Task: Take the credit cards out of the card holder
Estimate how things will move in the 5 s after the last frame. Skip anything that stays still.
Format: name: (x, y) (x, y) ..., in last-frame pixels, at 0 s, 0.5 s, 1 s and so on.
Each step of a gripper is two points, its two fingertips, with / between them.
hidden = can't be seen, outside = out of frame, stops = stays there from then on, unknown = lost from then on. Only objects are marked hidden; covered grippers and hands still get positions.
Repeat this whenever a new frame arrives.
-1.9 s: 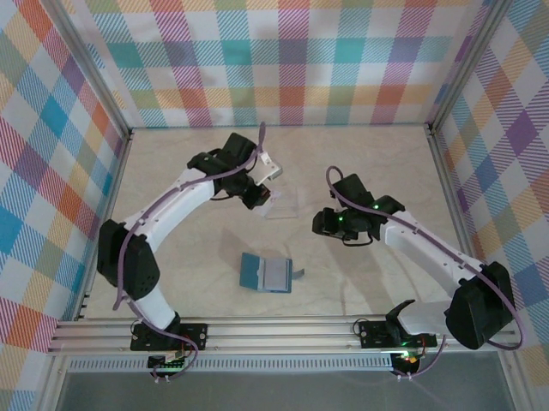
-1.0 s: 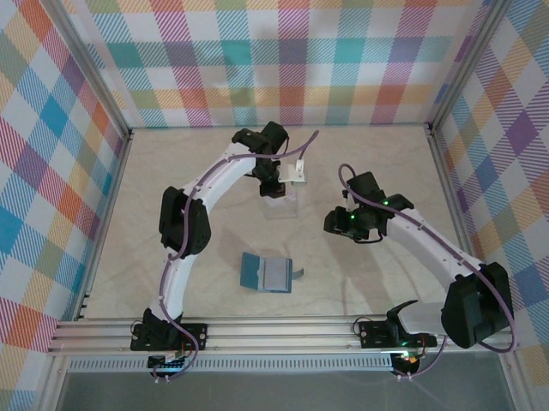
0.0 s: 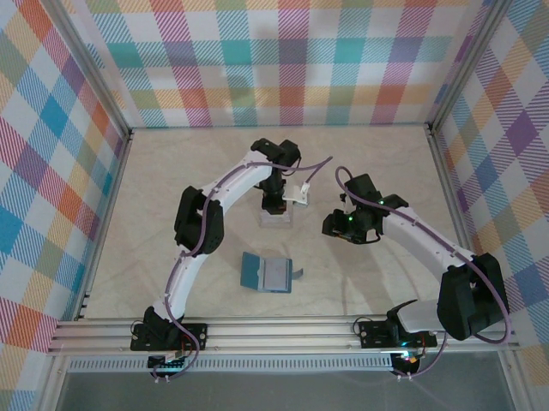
robot's left gripper: (282, 215)/(282, 215) (280, 214)/(278, 222) (281, 201)/(279, 210) (281, 200)/(281, 207) (275, 214)/(280, 221) (260, 234)/(267, 235) (256, 242)/(265, 242) (262, 251)/(270, 250) (272, 258)/(277, 258) (285, 269)/(287, 269) (289, 272)/(290, 272)
robot's right gripper: (326, 228)/(337, 231) (325, 229)/(336, 232) (325, 229)/(336, 232) (322, 229)/(333, 232) (304, 242)/(316, 245) (288, 250)/(302, 251) (280, 263)/(294, 264) (290, 270)/(302, 270) (298, 274)/(306, 273) stops

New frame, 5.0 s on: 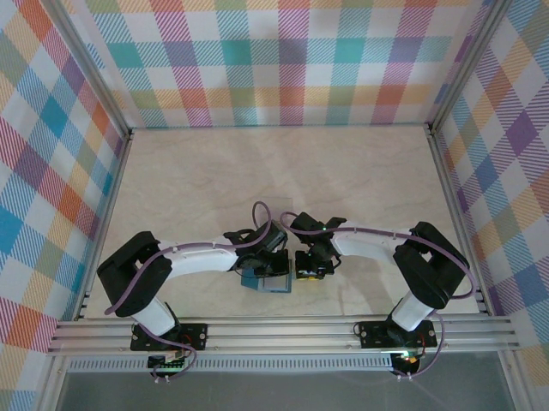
robot's left gripper: (289, 272)/(290, 272) (283, 275)/(284, 275) (267, 273)/(277, 274) (261, 269)/(273, 273) (255, 268)/(266, 273) (246, 275)/(256, 280) (246, 270)/(257, 274) (245, 265)/(256, 269) (255, 258)/(266, 260) (270, 253)/(277, 254) (272, 258)/(277, 259)
robot's right gripper: (300, 274)/(306, 274) (300, 274)/(306, 274) (300, 274)/(307, 274) (300, 274)/(307, 274) (300, 274)/(307, 274) (299, 274)/(307, 274) (298, 272)/(305, 271) (295, 267)/(303, 266) (294, 265)/(302, 265) (293, 262)/(301, 262) (285, 260)/(292, 261)

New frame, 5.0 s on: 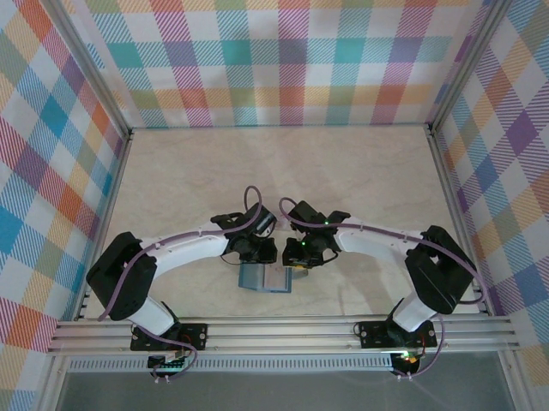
robot's left gripper: (272, 259)/(276, 259) (264, 267)/(268, 267) (266, 270)/(269, 269) stops

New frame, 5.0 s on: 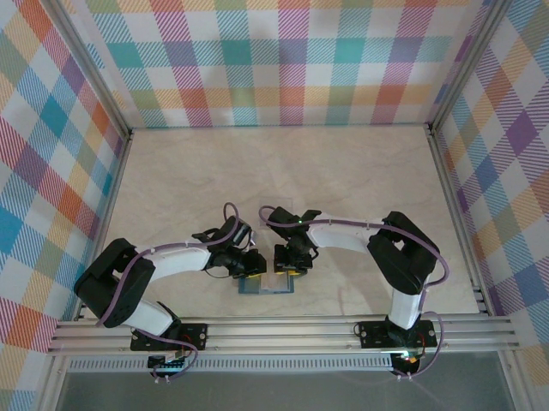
pale pink credit card: (270, 275) (270, 275) (266, 274) (252, 273) (244, 262) (247, 236) (258, 208) (268, 202) (269, 201) (272, 208) (273, 212)
robot's left gripper: (264, 272)/(269, 271) (266, 270)/(270, 269) (265, 268)/(265, 268) (250, 268)/(251, 268) (246, 254)/(246, 254) (248, 233)/(248, 233) (262, 202)/(262, 202) (274, 200)/(274, 200) (275, 200)/(275, 200) (280, 204)/(280, 204) (282, 209)/(282, 209)
robot's right gripper: (280, 268)/(289, 268) (279, 269)/(288, 269) (279, 269)/(288, 269) (278, 268)/(289, 268) (281, 264)/(293, 263) (293, 250)/(305, 250) (312, 240)/(325, 241) (322, 238)/(335, 238) (333, 235)/(346, 237) stops

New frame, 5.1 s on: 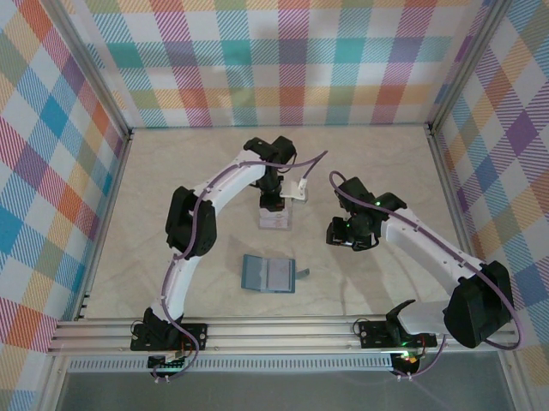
robot's left gripper: (282, 211)/(282, 211) (284, 210)/(283, 218) (290, 196)/(290, 204) (281, 211)/(285, 216) (265, 221)/(273, 224) (257, 239)/(266, 239) (265, 250)/(273, 249) (274, 261)/(281, 261) (288, 268)/(291, 268) (293, 269)/(295, 269) (289, 270)/(290, 270)
robot's right gripper: (332, 236)/(345, 238) (332, 237)/(344, 238) (327, 236)/(339, 238) (309, 245)/(321, 247) (293, 261)/(305, 261) (289, 266)/(301, 267) (296, 272)/(307, 272) (302, 275)/(309, 275) stops

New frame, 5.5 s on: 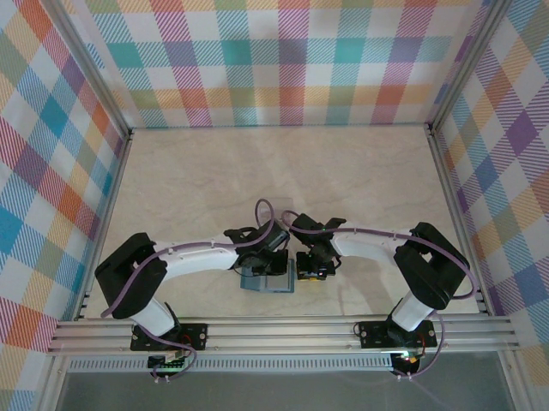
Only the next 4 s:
robot's left gripper: (287, 271)/(287, 271) (291, 273)/(291, 273) (289, 274)/(290, 274) (272, 274)/(281, 275) (262, 270)/(276, 276) (255, 270)/(268, 277) (247, 277)/(259, 282) (250, 278)/(260, 281) (254, 272)/(264, 274)

